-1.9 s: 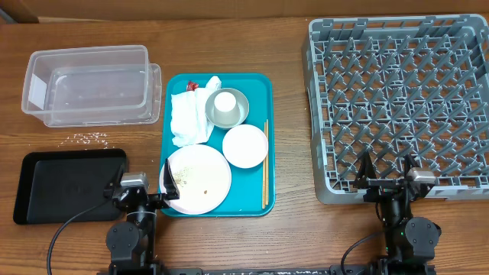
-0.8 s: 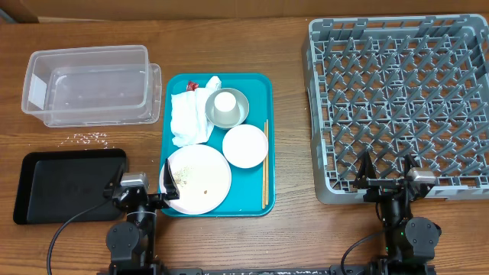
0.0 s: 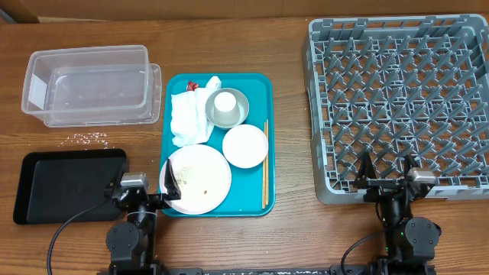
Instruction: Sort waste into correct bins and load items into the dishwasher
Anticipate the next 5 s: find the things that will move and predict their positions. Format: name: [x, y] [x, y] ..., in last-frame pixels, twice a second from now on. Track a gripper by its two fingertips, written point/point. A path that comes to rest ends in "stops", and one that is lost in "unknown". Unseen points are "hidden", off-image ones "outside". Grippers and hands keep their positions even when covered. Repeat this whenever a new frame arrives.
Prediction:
large white napkin: [191, 117] [191, 117] [191, 117] [191, 117] [191, 117] [191, 117] [191, 116] [191, 110] [191, 105] [121, 67] [121, 79]
robot's left gripper: [129, 163]/[170, 160] [148, 149]/[183, 162] [139, 134]/[182, 147] [164, 80]/[200, 86] [164, 96]/[201, 94] [188, 121]/[207, 120] [194, 130]/[201, 129] [198, 125]/[198, 125] [196, 119]/[196, 119] [119, 64]/[119, 64] [117, 67]/[118, 65]

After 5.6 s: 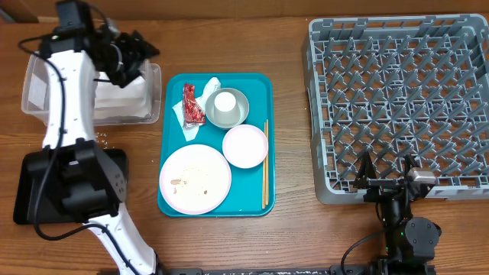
red wrapper: [193, 106] [193, 106] [190, 102] [183, 91] [177, 81] [147, 83] [102, 95] stops
robot's left gripper: [146, 72]/[163, 53] [181, 83]/[203, 78] [175, 86]/[191, 82] [183, 91]/[185, 90] [176, 71]/[176, 71] [99, 51]/[99, 51] [74, 73]/[93, 50] [154, 60]/[176, 55] [172, 82]/[193, 79] [183, 101]/[202, 98] [194, 106]/[194, 105]

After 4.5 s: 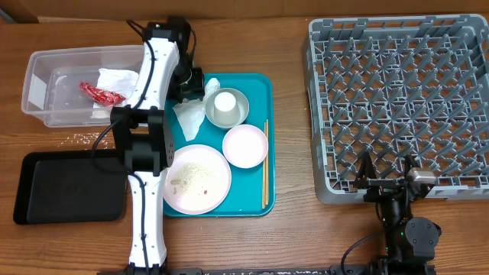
crumpled white napkin: [196, 108] [194, 109] [159, 82] [108, 62] [98, 76] [101, 86] [116, 86] stops
robot's left gripper: [183, 101]/[202, 98] [194, 106]/[194, 105] [155, 56]/[155, 56] [81, 58]/[81, 58] [77, 66]/[77, 66] [77, 83]/[83, 71] [80, 98]/[93, 79] [62, 85]/[81, 61] [54, 122]/[77, 94] [73, 178]/[97, 150] [95, 194]/[122, 165]

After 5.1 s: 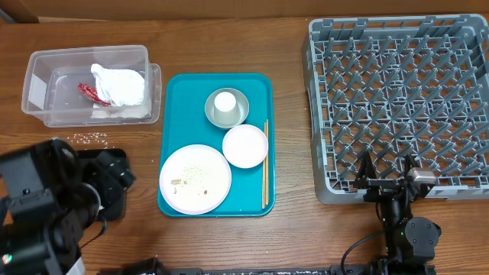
large pale pink plate: [195, 180] [195, 180] [195, 180] [195, 180] [195, 180] [195, 180] [195, 180] [195, 179] [193, 179] [187, 179] [170, 159]
rice and food scraps: [193, 180] [193, 180] [193, 180] [193, 180] [193, 180] [193, 180] hidden hidden hidden hidden [169, 160]
robot's left gripper: [102, 188]/[130, 161] [138, 177]/[167, 162] [137, 169]/[168, 155] [198, 168]/[229, 164] [215, 179]/[235, 178] [220, 184]/[237, 184] [223, 188]/[238, 189] [224, 191]/[233, 192] [221, 192]/[222, 192] [221, 188]/[221, 188] [209, 168]/[209, 168]

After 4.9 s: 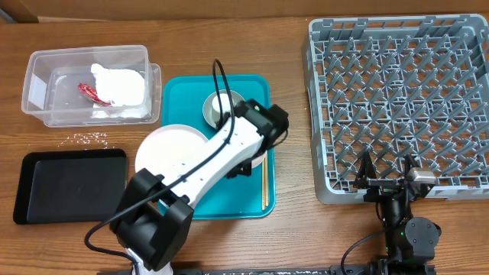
large pale pink plate: [175, 161] [136, 145] [113, 152] [90, 159] [74, 159] [62, 151] [62, 150] [69, 154] [97, 155] [157, 151] [189, 183]
rice and food scraps: [174, 162] [135, 146] [114, 163] [93, 180] [83, 191] stops
robot's left gripper: [211, 171]/[212, 171] [176, 143]/[176, 143] [126, 134]/[127, 134] [87, 136]/[87, 136] [65, 133]/[65, 133] [45, 131]/[45, 131] [43, 128]/[43, 128] [49, 132]/[49, 131] [89, 127]/[89, 127] [180, 136]/[180, 136] [224, 177]/[224, 177]

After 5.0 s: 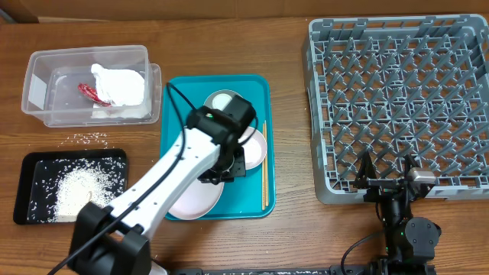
robot's left gripper: [224, 177]/[224, 177] [217, 180]/[218, 180] [210, 160]/[241, 160] [206, 97]/[248, 95] [185, 85]/[225, 78] [173, 90]/[214, 83] [64, 123]/[98, 88] [56, 142]/[84, 103] stops
robot's right gripper: [366, 152]/[406, 155] [366, 152]/[406, 155] [366, 152]/[406, 155] [366, 152]/[406, 155] [366, 152]/[406, 155] [366, 152]/[406, 155] [366, 152]/[406, 155] [366, 152]/[406, 155] [366, 152]/[406, 155] [328, 184]/[365, 152] [330, 208]/[366, 167]

